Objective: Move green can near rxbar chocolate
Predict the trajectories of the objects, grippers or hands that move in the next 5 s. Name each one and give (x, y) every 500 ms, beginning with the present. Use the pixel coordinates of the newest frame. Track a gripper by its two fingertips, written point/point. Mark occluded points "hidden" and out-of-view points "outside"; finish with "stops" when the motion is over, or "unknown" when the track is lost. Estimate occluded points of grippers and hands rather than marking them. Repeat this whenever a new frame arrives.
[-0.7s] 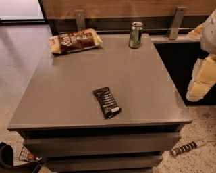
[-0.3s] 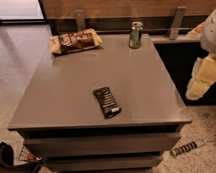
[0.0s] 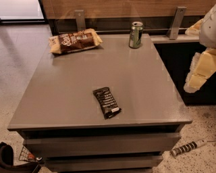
robot gripper with yellow fingers: (189, 90)/(186, 32) (181, 73)/(192, 25) (173, 57)/(193, 17) (164, 42)/(192, 8) (161, 36)/(191, 6) (157, 34)/(186, 6) (149, 31)/(177, 7) (142, 30)/(168, 9) (136, 31)/(161, 13) (131, 33)/(155, 18) (129, 35)/(149, 22)

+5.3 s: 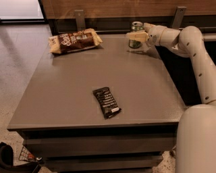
green can: (136, 35) (135, 35) (134, 35) (134, 35) (139, 33) (152, 32) (158, 38) (161, 47) (155, 59) (142, 71) (131, 80)
robot gripper with yellow fingers: (127, 35)/(144, 25) (128, 33)/(138, 27) (128, 32)/(136, 27) (129, 32)/(137, 27) (133, 30)/(141, 24) (146, 29)/(155, 23) (152, 35)/(161, 27) (154, 44)/(163, 35) (148, 57)/(158, 47) (134, 70)/(144, 59) (124, 79)/(133, 68)

